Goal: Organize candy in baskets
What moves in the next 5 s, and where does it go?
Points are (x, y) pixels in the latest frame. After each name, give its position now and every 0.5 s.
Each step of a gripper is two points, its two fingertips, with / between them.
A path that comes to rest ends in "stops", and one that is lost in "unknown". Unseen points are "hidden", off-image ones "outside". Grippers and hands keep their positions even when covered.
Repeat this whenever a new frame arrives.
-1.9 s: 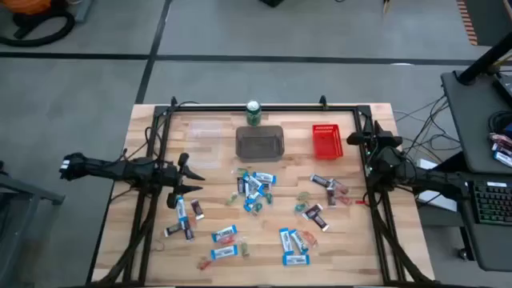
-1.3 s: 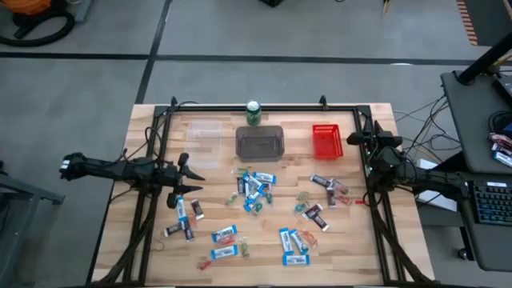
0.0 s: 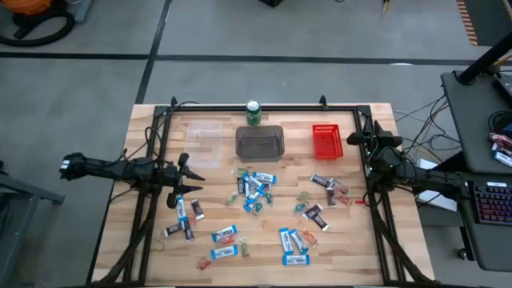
robot's left gripper: (205, 181)/(203, 188) (205, 181)/(203, 188) (205, 181)/(203, 188) (205, 181)/(203, 188) (202, 181)/(200, 188) (194, 165)/(191, 171) (214, 167)/(212, 172) (221, 194)/(222, 200) (232, 194)/(233, 200) (239, 208)/(238, 214) (243, 218)/(242, 224)
robot's right gripper: (364, 121)/(372, 121) (364, 121)/(372, 121) (364, 121)/(372, 121) (364, 121)/(372, 121) (364, 121)/(372, 121) (341, 126)/(345, 125) (310, 156)/(312, 151) (315, 174)/(319, 169) (314, 178)/(318, 172) (312, 178)/(316, 173) (308, 186)/(309, 179)

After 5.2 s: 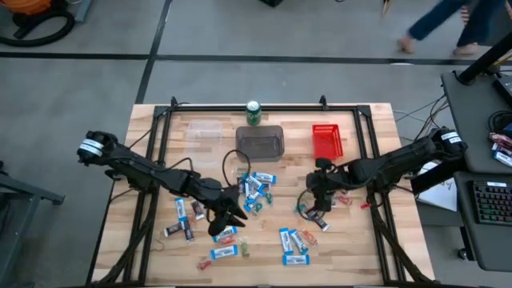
green wrapped candy: (303, 196) (303, 196) (303, 196) (293, 185) (278, 166) (266, 148) (259, 143) hidden hidden hidden hidden
robot's left gripper: (246, 220)/(245, 226) (249, 221)/(247, 227) (249, 221)/(247, 227) (249, 220)/(248, 225) (239, 199)/(239, 199) (230, 178)/(230, 178) (220, 170)/(220, 170) stops
robot's right gripper: (309, 193)/(309, 185) (306, 198)/(306, 191) (305, 198)/(305, 193) (301, 192)/(301, 192) (278, 160)/(278, 160) (266, 147)/(266, 146) (257, 141)/(257, 140) (262, 142)/(262, 141) (266, 142)/(266, 142) (264, 145)/(265, 144) (262, 145)/(264, 139)

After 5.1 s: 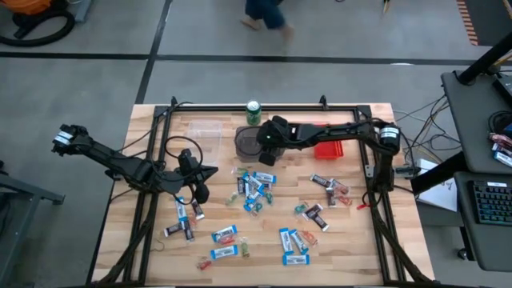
robot's left gripper: (218, 169)/(218, 169) (225, 184)/(225, 185) (204, 203)/(209, 207) (195, 202)/(201, 207) (195, 204)/(201, 208) (199, 206)/(200, 206) (205, 201)/(205, 201) (210, 171)/(210, 171) (200, 139)/(200, 139) (201, 131)/(201, 131) (202, 132)/(207, 136)
robot's right gripper: (261, 144)/(263, 138) (264, 161)/(265, 155) (277, 170)/(279, 163) stops

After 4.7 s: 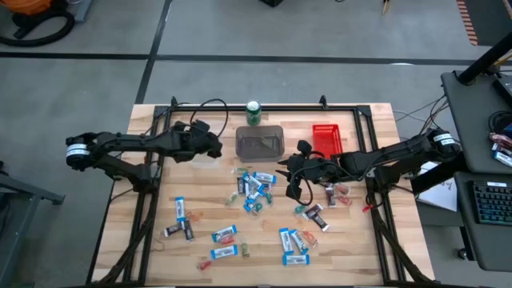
brown chocolate bar: (331, 197) (331, 197) (331, 197) hidden hidden hidden hidden hidden (272, 179) (237, 162) (218, 150)
robot's left gripper: (201, 131)/(204, 133) (207, 138)/(212, 142) (234, 175)/(234, 181) (235, 175)/(236, 181) (235, 175)/(236, 180) (235, 175)/(236, 180) (236, 174)/(237, 180) (227, 172)/(228, 177) (222, 179)/(223, 184) (212, 176)/(211, 181) (205, 171)/(204, 176)
robot's right gripper: (276, 170)/(278, 164) (284, 178)/(286, 173) (307, 191)/(310, 187) (325, 200)/(329, 196) (329, 198)/(338, 193) (327, 198)/(335, 194) (325, 197)/(327, 196) (314, 199)/(315, 198) (269, 178)/(270, 177) (233, 160)/(234, 159) (213, 148)/(214, 147)

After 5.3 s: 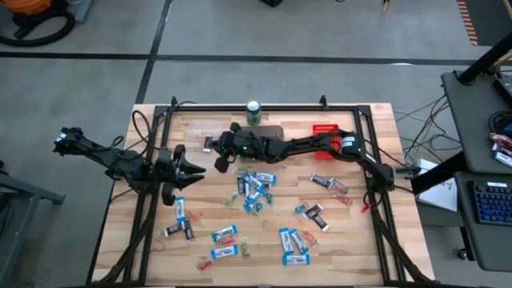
orange wrapped candy: (193, 217) (193, 217) (193, 217) (193, 217) (193, 217) hidden hidden hidden hidden (249, 150) (254, 144)
robot's left gripper: (205, 172)/(205, 177) (205, 171)/(204, 176) (208, 175)/(207, 180) (213, 192)/(213, 197) (201, 205)/(201, 213) (194, 211)/(194, 220) (193, 212)/(193, 218) (203, 212)/(203, 213) (236, 180)/(236, 180) (248, 149)/(248, 149) (253, 143)/(253, 144)
robot's right gripper: (210, 144)/(210, 143) (203, 149)/(206, 143) (210, 153)/(213, 144) (235, 169)/(237, 159) (252, 182)/(253, 172) (253, 182)/(254, 172) (255, 183)/(256, 173) (267, 188)/(267, 176) (282, 191)/(282, 179) (291, 181)/(293, 170) (291, 178)/(294, 167)

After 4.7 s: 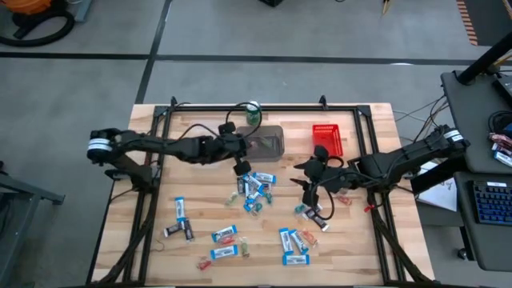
orange wrapped candy: (253, 145) (255, 144) (259, 146) (263, 148) stops
robot's left gripper: (251, 144)/(251, 145) (254, 143)/(255, 143) (254, 139)/(256, 145) (256, 137)/(259, 144) (261, 172)/(261, 181) (252, 198)/(251, 202) (247, 202)/(247, 202) (230, 191)/(230, 191) (224, 182)/(224, 182) stops
robot's right gripper: (291, 178)/(294, 168) (291, 178)/(294, 167) (291, 178)/(294, 167) (291, 178)/(295, 168) (303, 177)/(309, 169) (303, 177)/(309, 170) (298, 177)/(303, 170) (298, 181)/(304, 174) (302, 178)/(308, 171) stops

